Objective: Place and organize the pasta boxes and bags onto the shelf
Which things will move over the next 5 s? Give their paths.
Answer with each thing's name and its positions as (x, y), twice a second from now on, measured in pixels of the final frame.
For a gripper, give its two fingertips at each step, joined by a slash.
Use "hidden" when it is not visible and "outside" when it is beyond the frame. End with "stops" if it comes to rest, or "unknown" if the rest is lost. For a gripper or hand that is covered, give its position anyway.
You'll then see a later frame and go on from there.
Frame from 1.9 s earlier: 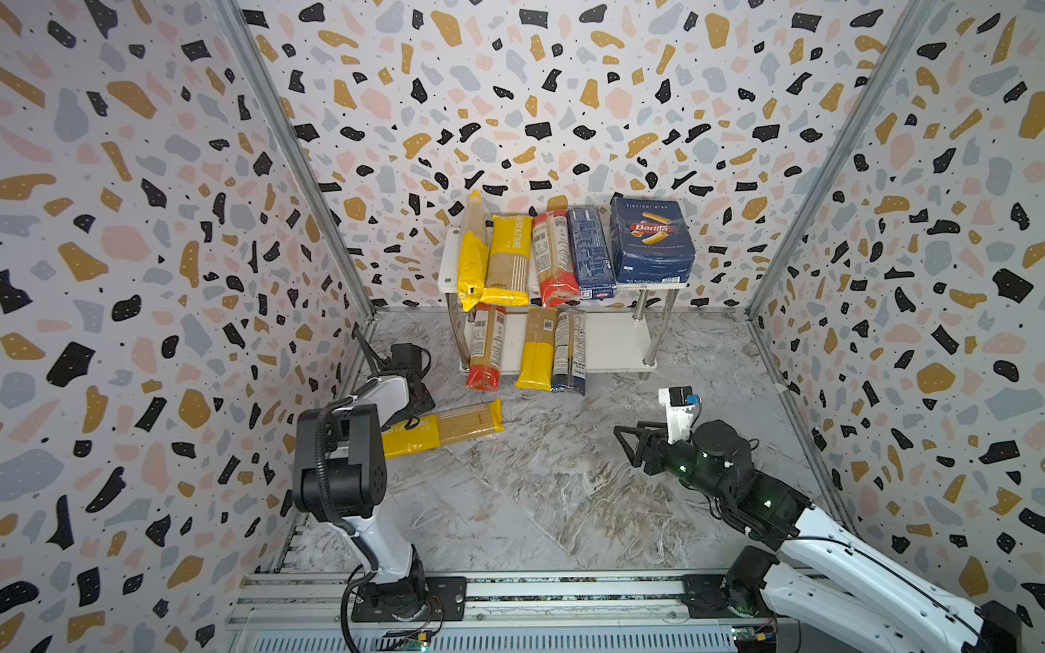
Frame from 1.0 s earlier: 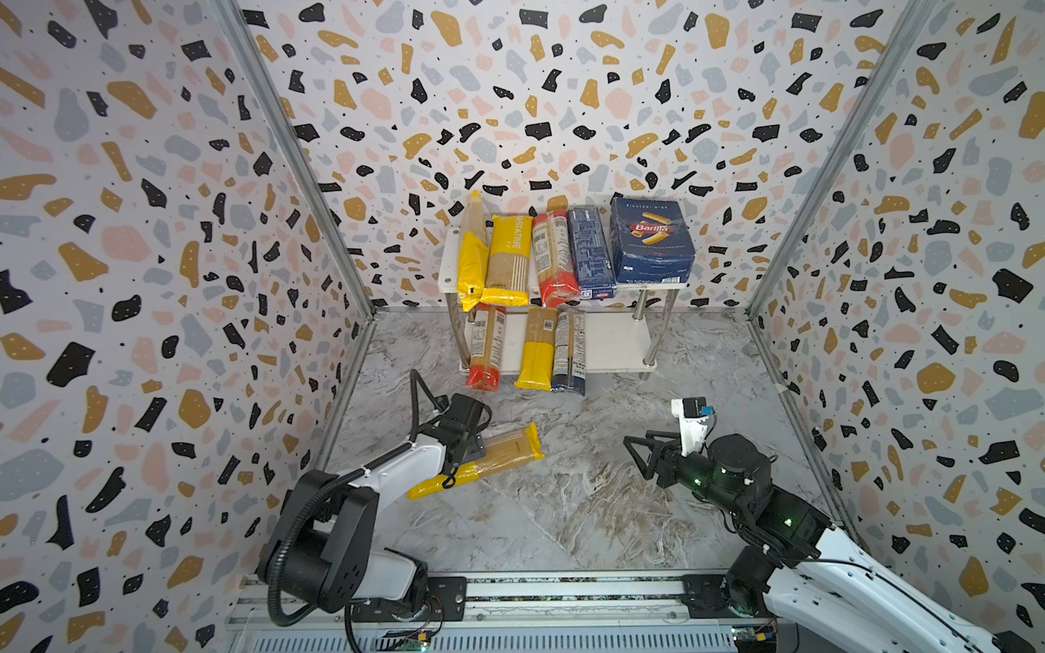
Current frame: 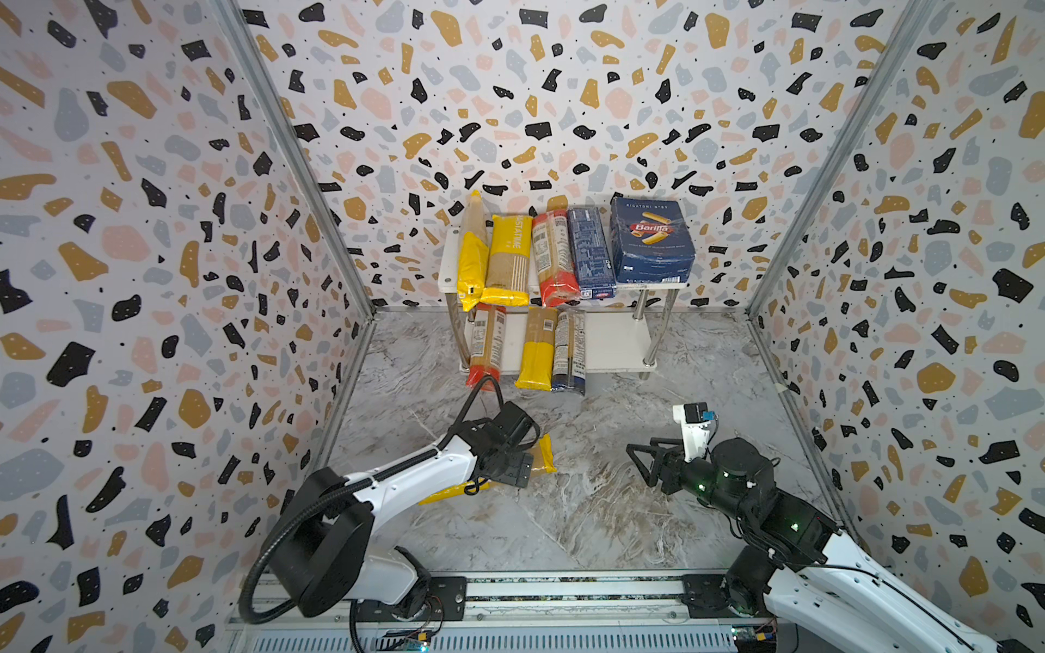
yellow spaghetti bag: (485, 472) (485, 473) (485, 474) (485, 475) (485, 474) (485, 474) (492, 475) (511, 483) (542, 469) (560, 452) (563, 444)
robot's left gripper: (480, 462)/(522, 473) (509, 437)/(537, 469) (494, 441)/(522, 474) (500, 451)/(525, 485) (506, 449)/(528, 484) (508, 454)/(524, 478) (518, 461)/(521, 466) (540, 467)/(544, 473) (565, 442)/(570, 447) (574, 420)/(580, 422) (571, 408)/(577, 410)
robot's right gripper: (629, 447)/(651, 441) (633, 451)/(656, 444) (636, 442)/(660, 434) (642, 438)/(666, 431) (646, 435)/(670, 429) (645, 436)/(668, 429) (648, 438)/(671, 431) (653, 440)/(676, 434) (653, 440)/(676, 434) (624, 492)/(646, 488) (581, 514)/(605, 499)

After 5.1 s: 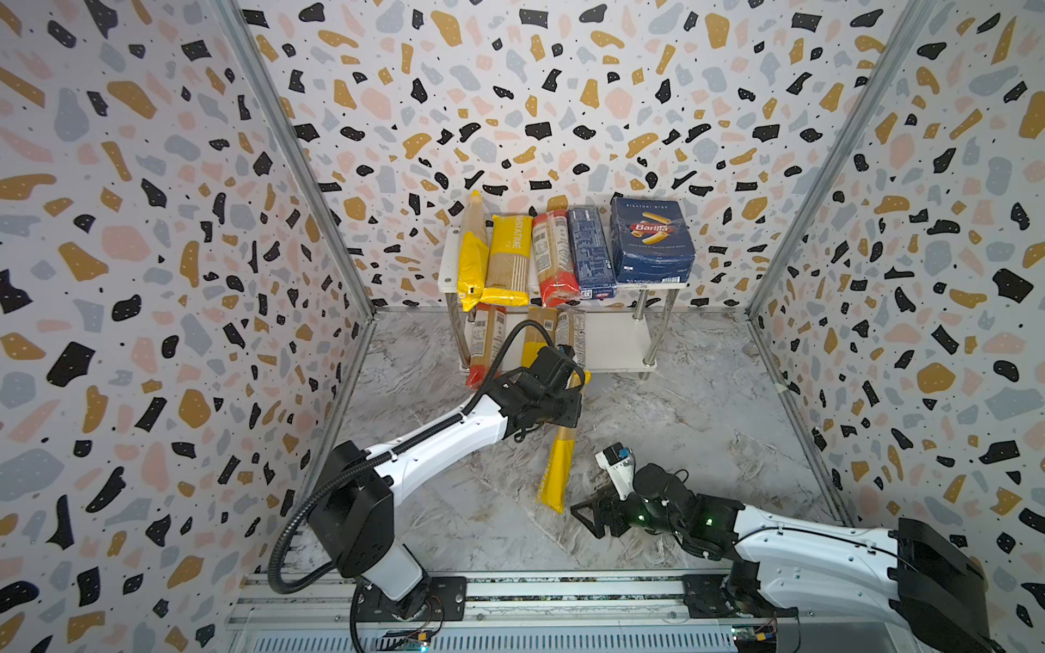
yellow spaghetti bag: (563, 442) (565, 438) (567, 438) (572, 435) (577, 432) (583, 422) (591, 387) (598, 357) (601, 346) stops
robot's left gripper: (572, 407)/(577, 408) (570, 404)/(576, 404) (569, 405)/(574, 405) (566, 403)/(571, 404) (551, 385)/(577, 387) (519, 383)/(563, 386) (496, 413)/(538, 417) (489, 417)/(531, 423) stops
robot's right gripper: (573, 508)/(599, 493) (550, 487)/(579, 472) (547, 482)/(566, 472) (555, 482)/(562, 477) (561, 496)/(567, 493) (579, 465)/(583, 464) (584, 413)/(590, 414) (590, 387)/(597, 388) (593, 369)/(600, 369) (597, 360)/(607, 361) (597, 352)/(615, 354)

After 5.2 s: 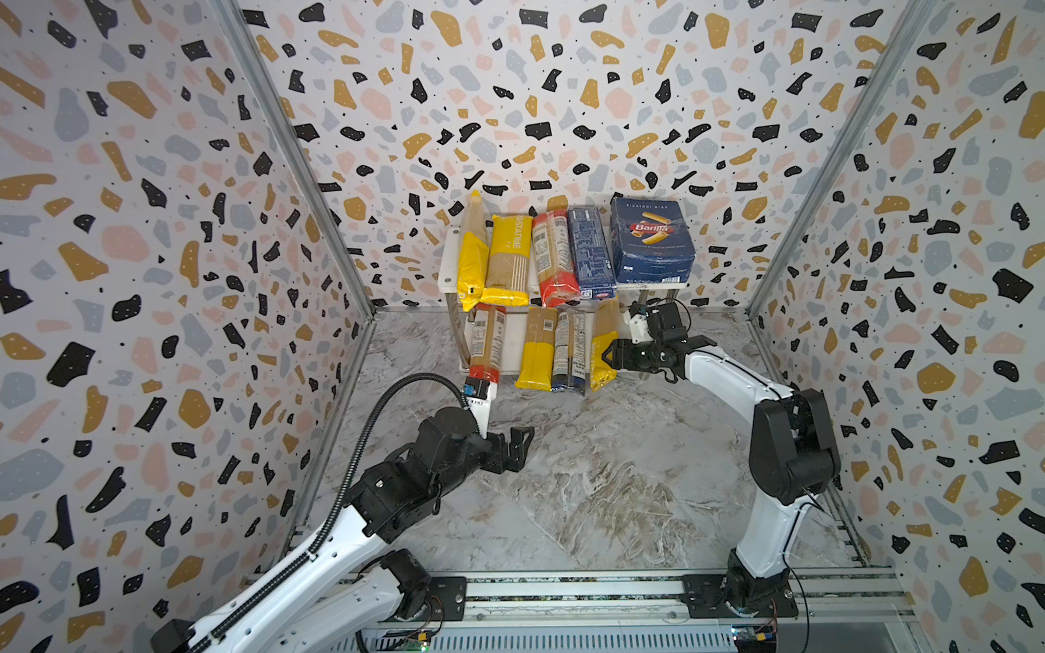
robot's left gripper: (489, 421)/(532, 430) (475, 421)/(520, 428) (431, 415)/(481, 410) (399, 419)/(448, 406) (371, 438)/(414, 415) (383, 426)/(427, 408) (386, 421)/(429, 407) (388, 410)/(431, 398) (395, 408)/(438, 398) (402, 404)/(445, 398) (403, 404)/(446, 398)
robot's right gripper: (602, 356)/(622, 358) (616, 381)/(639, 382) (640, 397)/(667, 396) (669, 409)/(711, 414) (684, 408)/(729, 416) (697, 402)/(741, 410) (691, 406)/(733, 410) (689, 401)/(730, 404) (687, 402)/(729, 404) (676, 405)/(716, 400) (675, 405)/(716, 400)

